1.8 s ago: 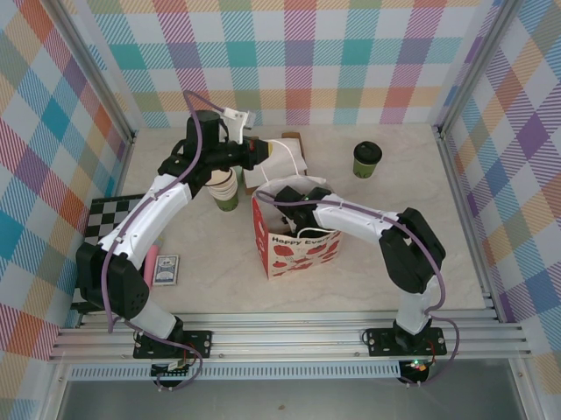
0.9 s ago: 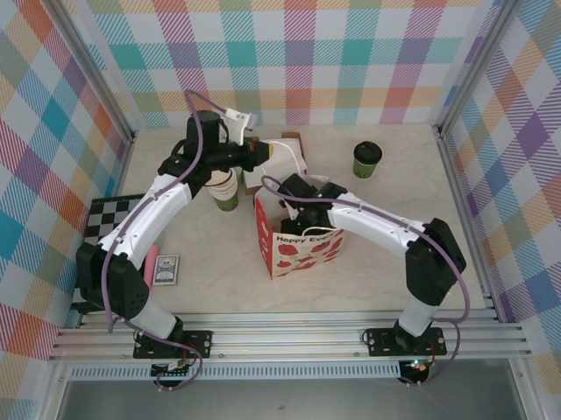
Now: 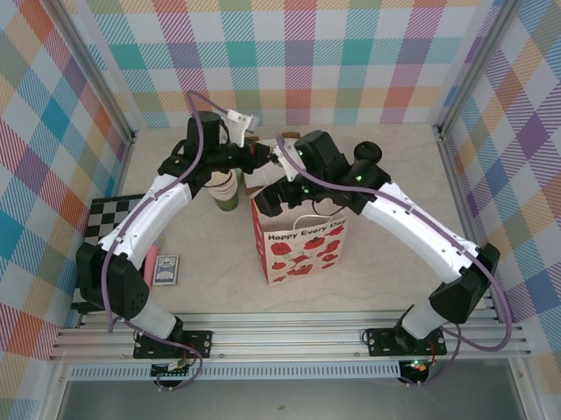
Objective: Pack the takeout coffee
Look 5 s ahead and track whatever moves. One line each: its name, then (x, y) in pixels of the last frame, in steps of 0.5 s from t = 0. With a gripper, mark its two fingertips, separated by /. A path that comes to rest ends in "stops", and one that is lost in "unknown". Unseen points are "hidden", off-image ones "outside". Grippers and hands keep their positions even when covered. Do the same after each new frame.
red and white paper bag: (299, 233) (300, 232) (298, 230) (296, 228) (291, 227) (297, 226) (312, 221) (303, 218) (289, 215) stops
brown cardboard cup carrier: hidden hidden hidden hidden hidden (298, 240) (310, 234) (302, 230) (289, 228) stops
robot's left gripper: (272, 151)/(273, 151) (273, 156)/(273, 156) (274, 155)/(274, 156) (274, 154)/(275, 154) (273, 151)/(280, 154) (234, 140)/(262, 143) (197, 152)/(230, 144) (192, 155)/(226, 145) (197, 156)/(230, 147) (212, 157)/(243, 152) (222, 165)/(254, 157)
robot's right gripper: (259, 200)/(285, 182) (288, 180)/(306, 155) (298, 185)/(303, 161) (295, 188)/(296, 183) (299, 193)/(300, 193) (313, 198)/(314, 197) (338, 195)/(338, 195) (325, 197)/(325, 197) (309, 195)/(310, 195) (307, 196)/(309, 197) (297, 192)/(330, 189)

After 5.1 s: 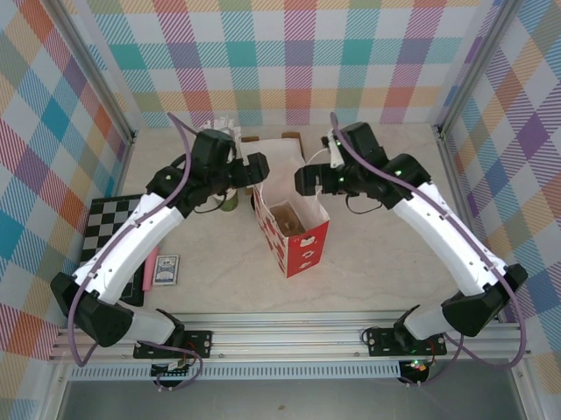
green coffee cup with black lid: hidden hidden (366, 159) (366, 159) (366, 159) (366, 160) (365, 163) (359, 179) (343, 201) (338, 210) (334, 211)
robot's left gripper: (230, 173)/(261, 165) (240, 187)/(258, 180) (248, 180)/(248, 180) (234, 180)/(261, 175) (191, 188)/(225, 175) (192, 189)/(226, 176) (192, 190)/(226, 177) (200, 187)/(234, 177) stops
robot's right gripper: (301, 181)/(334, 177) (356, 136)/(390, 142) (360, 146)/(391, 151) (363, 142)/(392, 145) (356, 150)/(383, 152) (353, 156)/(379, 160) (354, 156)/(376, 159) (350, 178)/(370, 177) (336, 203)/(353, 195) (333, 212)/(347, 201) (331, 215)/(343, 200)

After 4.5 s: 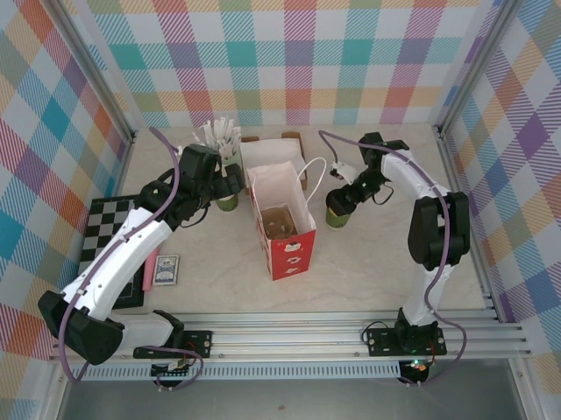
robot's right gripper: (333, 212)/(347, 201) (331, 215)/(343, 200) (330, 217)/(346, 201) (330, 205)/(355, 193) (326, 205)/(356, 202) (325, 205)/(355, 202) (323, 206)/(353, 204) (322, 205)/(352, 203) (323, 213)/(353, 208) stops

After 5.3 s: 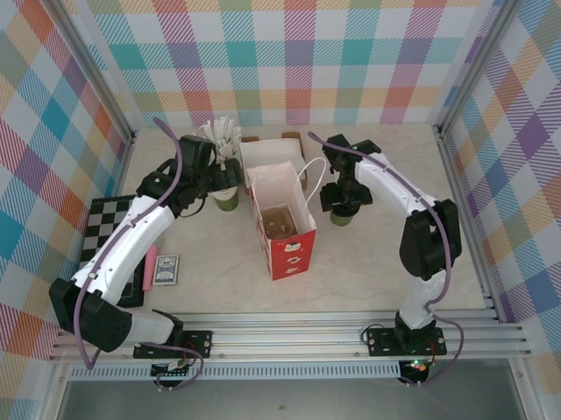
red and white paper bag: (283, 220) (283, 220) (283, 220) (283, 220) (283, 220) (283, 220) (282, 221) (280, 223) (278, 226) (278, 230) (281, 235)
green coffee cup with black lid: (344, 207) (350, 196) (354, 187) (350, 162) (319, 174) (289, 186) (277, 199) (275, 207) (273, 213) (273, 220) (278, 225)
brown cardboard cup carrier: (280, 231) (280, 231) (280, 231) (280, 231) (280, 231) (280, 231) (280, 232) (279, 233) (277, 237) (276, 243) (277, 249)
robot's left gripper: (200, 178)/(233, 170) (207, 156)/(240, 149) (214, 161)/(248, 155) (226, 174)/(259, 169) (229, 177)/(263, 174) (241, 182)/(251, 182) (239, 186)/(240, 186) (242, 189)/(243, 189) (248, 190)/(248, 190) (220, 188)/(239, 189) (225, 168)/(250, 174)
robot's right gripper: (331, 209)/(356, 205) (338, 199)/(366, 195) (344, 191)/(373, 188) (336, 161)/(368, 156) (301, 149)/(333, 138) (268, 180)/(298, 170) (264, 206)/(293, 198) (264, 208)/(292, 201) (257, 216)/(286, 208) (263, 223)/(289, 211) (268, 229)/(290, 213)

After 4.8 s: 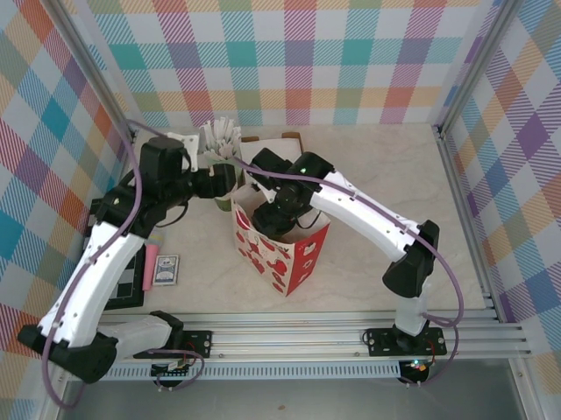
green coffee cup with black lid: (276, 224) (280, 227) (278, 228) (285, 226) (287, 232) (287, 236) (288, 236) (288, 236) (288, 236) hidden hidden
brown cardboard cup carrier: (276, 248) (279, 251) (277, 253) (283, 243) (283, 241) stops
robot's left gripper: (200, 171)/(230, 171) (236, 178)/(256, 187) (249, 187)/(250, 187) (247, 183)/(248, 184) (250, 179)/(250, 180) stops
robot's right gripper: (265, 228)/(289, 212) (269, 232)/(292, 215) (267, 234)/(289, 218) (271, 230)/(294, 215) (272, 239)/(294, 223) (280, 240)/(302, 224) (283, 241)/(306, 225) (285, 248)/(306, 232) (271, 242)/(294, 228) (284, 241)/(307, 226) (288, 245)/(309, 230)

